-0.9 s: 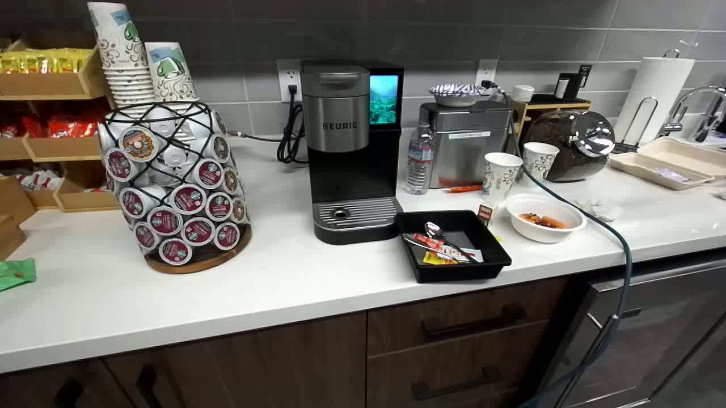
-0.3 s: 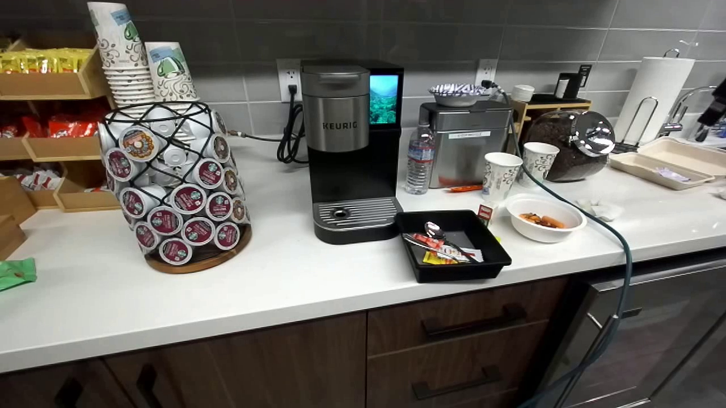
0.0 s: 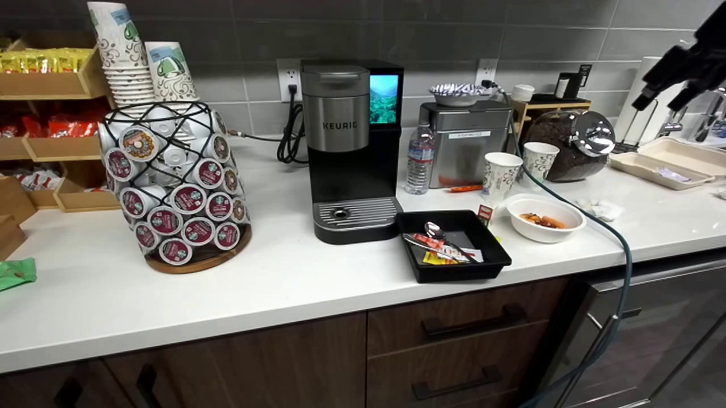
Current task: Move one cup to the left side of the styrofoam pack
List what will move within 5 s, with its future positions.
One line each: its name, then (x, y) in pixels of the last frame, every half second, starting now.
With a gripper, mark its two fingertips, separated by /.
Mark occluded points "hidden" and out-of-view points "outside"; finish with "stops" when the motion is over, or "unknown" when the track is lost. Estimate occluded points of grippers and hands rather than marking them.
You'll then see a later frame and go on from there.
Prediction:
patterned paper cup: (499, 177) (499, 177) (499, 177) (499, 177) (504, 177) (509, 166) (547, 155) (607, 144) (659, 141) (671, 129) (664, 138)
gripper: (668, 110)/(636, 110) (576, 140)/(542, 139) (544, 158)/(512, 155) (539, 161)/(514, 159) (527, 163)/(522, 163) (525, 158)/(524, 158) (555, 132)/(554, 132) (632, 125)/(631, 125) (694, 128)/(693, 128) (717, 114)/(715, 114) (714, 128)/(713, 127)

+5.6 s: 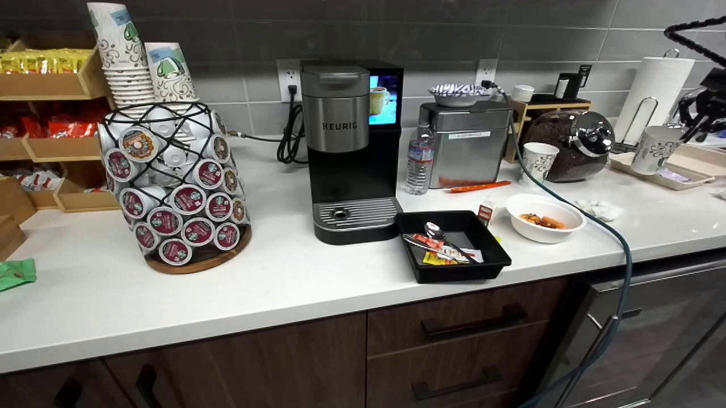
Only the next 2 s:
patterned paper cup: (655, 150) (647, 154) (639, 159) stops
gripper: (685, 142)/(684, 141) (674, 143)/(672, 143) (664, 146)/(663, 146) (666, 154)/(657, 152) (689, 137)/(657, 130)

